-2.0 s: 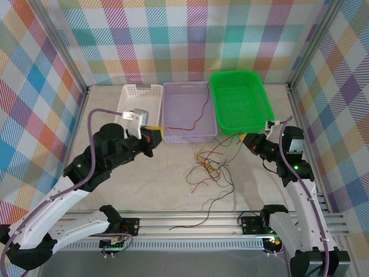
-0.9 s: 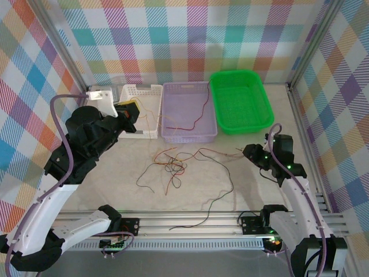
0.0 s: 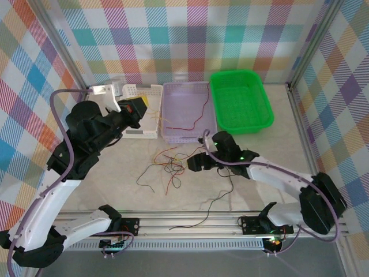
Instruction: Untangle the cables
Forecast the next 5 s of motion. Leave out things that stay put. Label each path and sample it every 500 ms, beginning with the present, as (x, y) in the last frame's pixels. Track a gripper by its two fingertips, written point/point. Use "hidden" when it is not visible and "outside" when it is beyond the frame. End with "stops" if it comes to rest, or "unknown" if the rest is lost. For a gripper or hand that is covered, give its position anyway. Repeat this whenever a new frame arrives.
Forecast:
yellow cable: (156, 119) (156, 120) (153, 117) (138, 114) (100, 106) (119, 109) (123, 107) (130, 107) (135, 110) (137, 104) (140, 105)
yellow cable: (170, 156) (168, 155) (166, 156) (181, 154) (203, 149) (205, 152) (207, 154) (207, 156) (205, 158) stops
red cable: (170, 167) (170, 167) (167, 169) (170, 171) (186, 171) (185, 172) (187, 173) (188, 176) (187, 178) stops
red cable: (202, 154) (202, 154) (202, 155) (201, 157) (205, 158) (208, 158) (207, 159) (207, 162) stops
black cable: (163, 173) (163, 173) (160, 174) (163, 176) (180, 176) (182, 177) (184, 178) (186, 181) stops
black cable: (199, 159) (199, 159) (198, 160) (200, 162) (210, 163) (210, 163) (209, 162) (209, 164) stops
robot's left gripper: (145, 97)/(145, 97) (143, 98)/(143, 98) (141, 98)/(141, 98) (121, 94)/(121, 94) (82, 83)/(82, 83) (104, 71)/(104, 71) (117, 62)/(117, 62) (118, 63)/(118, 63) (125, 76)/(125, 76) (122, 58)/(122, 58) (126, 68)/(126, 68)
robot's right gripper: (187, 162)/(197, 159) (174, 163)/(183, 158) (174, 163)/(178, 160) (183, 163)/(183, 163) (205, 167)/(206, 166) (206, 166)/(206, 165) (211, 164)/(211, 164) (212, 168)/(212, 167) (211, 169)/(211, 169) stops

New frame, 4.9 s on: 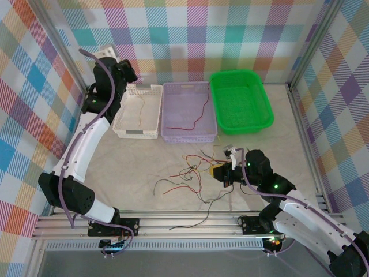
yellow cable: (140, 103) (142, 114) stops
yellow cable: (203, 159) (202, 158) (201, 157) (201, 155) (200, 153) (197, 151) (194, 148) (194, 145) (211, 143) (224, 148) (237, 153)
red cable: (186, 179) (186, 179) (185, 177) (184, 175) (181, 173) (180, 171) (177, 167) (179, 165) (182, 164) (173, 162) (165, 160)
red cable: (205, 163) (205, 163) (204, 161) (204, 160) (203, 158) (202, 156) (200, 153) (200, 151) (202, 151) (201, 153) (200, 156)
black cable: (185, 182) (184, 182) (184, 181) (183, 180) (182, 178) (181, 176) (179, 174) (180, 170) (183, 171) (177, 166) (171, 161)
black cable: (208, 164) (207, 164) (206, 164) (205, 163) (204, 162) (203, 161) (201, 159) (201, 158) (202, 158) (197, 158) (192, 158)
robot's left gripper: (124, 62)/(124, 62) (134, 96)/(134, 96) (133, 105)/(136, 103) (131, 108)/(146, 99) (130, 108)/(146, 97) (148, 138)/(162, 129) (165, 162)/(174, 159) (176, 169)/(181, 168) (174, 168)/(175, 168) (157, 158)/(157, 158) (135, 151)/(136, 150)
robot's right gripper: (210, 170)/(210, 170) (209, 169)/(209, 169) (208, 169)/(208, 169) (207, 165)/(207, 165) (205, 162)/(206, 162) (203, 161)/(203, 160) (201, 156)/(201, 156) (202, 153)/(202, 152) (210, 152)/(211, 152) (232, 155)/(232, 155) (252, 159)/(252, 159)

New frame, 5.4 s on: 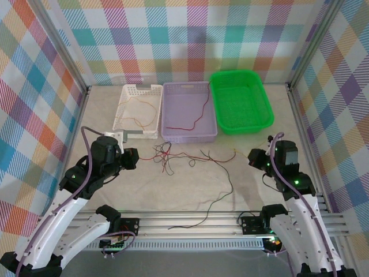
yellow cable: (247, 158) (197, 133) (148, 109) (143, 114) (139, 118) (145, 115) (150, 113) stops
red cable: (158, 158) (159, 160) (160, 162) (160, 162) (160, 162) (160, 162) (160, 161) (161, 161) (164, 156) (165, 155) (159, 150)
black cable: (166, 158) (167, 159) (169, 161) (169, 161) (169, 162) (169, 162) (169, 162) (169, 162) (171, 159) (173, 158) (183, 156)
black cable: (188, 158) (189, 158) (189, 158) (189, 158) (189, 158) (189, 158) (189, 158) (189, 158) (190, 158) (191, 157) (196, 157)
robot's left gripper: (136, 152)/(136, 152) (140, 155)/(140, 155) (140, 155)/(140, 155) (139, 155)/(140, 155) (139, 155)/(139, 155) (139, 155)/(139, 155) (138, 155)/(139, 155) (140, 155)/(140, 155) (144, 149)/(144, 149) (148, 148)/(148, 148) (131, 136)/(131, 136)
robot's right gripper: (250, 152)/(250, 153) (210, 127)/(211, 127) (165, 103)/(166, 103) (153, 113)/(154, 113) (148, 124)/(148, 123) (145, 125)/(150, 123) (139, 108)/(151, 103) (155, 114)/(169, 108) (179, 149)/(191, 143) (172, 161)/(177, 157) (199, 164)/(199, 164)

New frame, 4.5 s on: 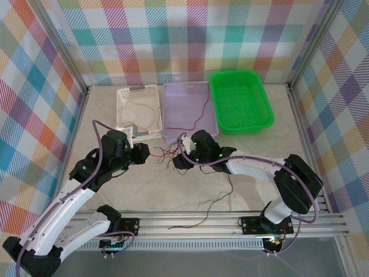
red cable: (165, 155) (159, 150) (153, 146) (153, 143) (164, 141) (173, 141) (173, 141) (172, 144) (157, 139) (173, 124) (195, 110)
red cable: (201, 157) (201, 155) (201, 153) (196, 153) (191, 153) (194, 152) (195, 152) (199, 153) (212, 151) stops
black cable: (173, 158) (183, 156) (193, 154) (197, 157) (196, 162) (199, 162) (199, 162) (204, 162) (216, 159) (219, 160) (218, 162)
black cable: (191, 157) (196, 157) (201, 157) (201, 157) (197, 157) (197, 156) (198, 156) (201, 154) (216, 149) (218, 150) (216, 152)
robot's left gripper: (148, 148)/(148, 148) (130, 136)/(131, 136) (119, 128)/(120, 128) (121, 129)/(122, 129) (145, 132)/(145, 132) (149, 132)/(150, 132) (150, 132)/(150, 132) (138, 133)/(139, 133) (124, 131)/(125, 131) (134, 120)/(135, 120) (174, 99)/(174, 99)
robot's right gripper: (173, 161)/(177, 158) (199, 164)/(200, 164) (236, 163)/(237, 163) (249, 162)/(250, 163) (207, 150)/(219, 148) (183, 152)/(194, 144) (186, 139)/(190, 136) (201, 139)/(201, 139) (236, 144)/(236, 144) (237, 151)/(238, 151) (232, 159)/(232, 159)

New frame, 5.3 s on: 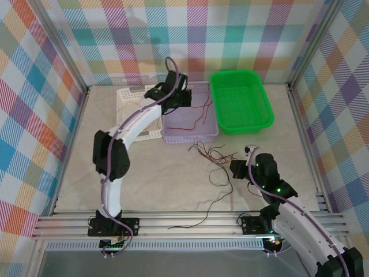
red cable: (201, 109) (200, 113) (191, 120) stops
robot's left gripper: (186, 98)/(186, 98) (184, 106)/(187, 106) (178, 106)/(191, 107) (151, 95)/(165, 92) (146, 96)/(159, 92) (144, 97)/(156, 92) (147, 94)/(157, 88) (147, 89)/(154, 85) (149, 89)/(153, 87) (152, 87)/(152, 87) (150, 77)/(150, 77)
robot's right gripper: (230, 162)/(230, 162) (228, 164)/(229, 164) (229, 165)/(229, 165) (229, 166)/(229, 166) (228, 167)/(228, 167) (226, 168)/(227, 168) stops

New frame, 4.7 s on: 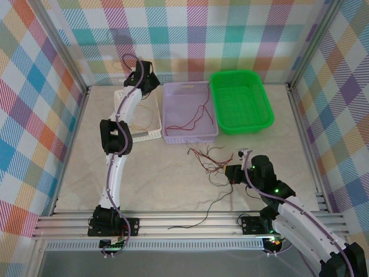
yellow cable: (148, 115) (144, 118) (141, 120) (142, 121) (145, 119) stops
black cable: (214, 167) (214, 167) (213, 167) (213, 168) (213, 168) (213, 166) (210, 163) (208, 161) (208, 161) (207, 161) (205, 163)
black cable: (212, 158) (211, 158) (211, 159) (211, 159) (211, 159) (210, 156) (206, 152) (200, 149) (199, 150) (199, 151) (195, 153)
robot's left gripper: (152, 83)/(152, 83) (141, 84)/(141, 84) (127, 97)/(127, 97) (132, 107)/(132, 107) (128, 102)/(132, 100) (126, 98)/(136, 92) (148, 111)/(161, 105) (176, 131)/(186, 130) (187, 146)/(197, 147) (189, 147)/(195, 148) (190, 147)/(193, 148)
robot's right gripper: (224, 168)/(224, 168) (224, 168)/(224, 168) (222, 170)/(223, 170) (222, 170)/(222, 170) (221, 171)/(221, 171) (222, 169)/(222, 169) (212, 148)/(213, 148) (202, 142)/(203, 142) (199, 143)/(199, 143) (197, 146)/(197, 146) (195, 147)/(195, 147)

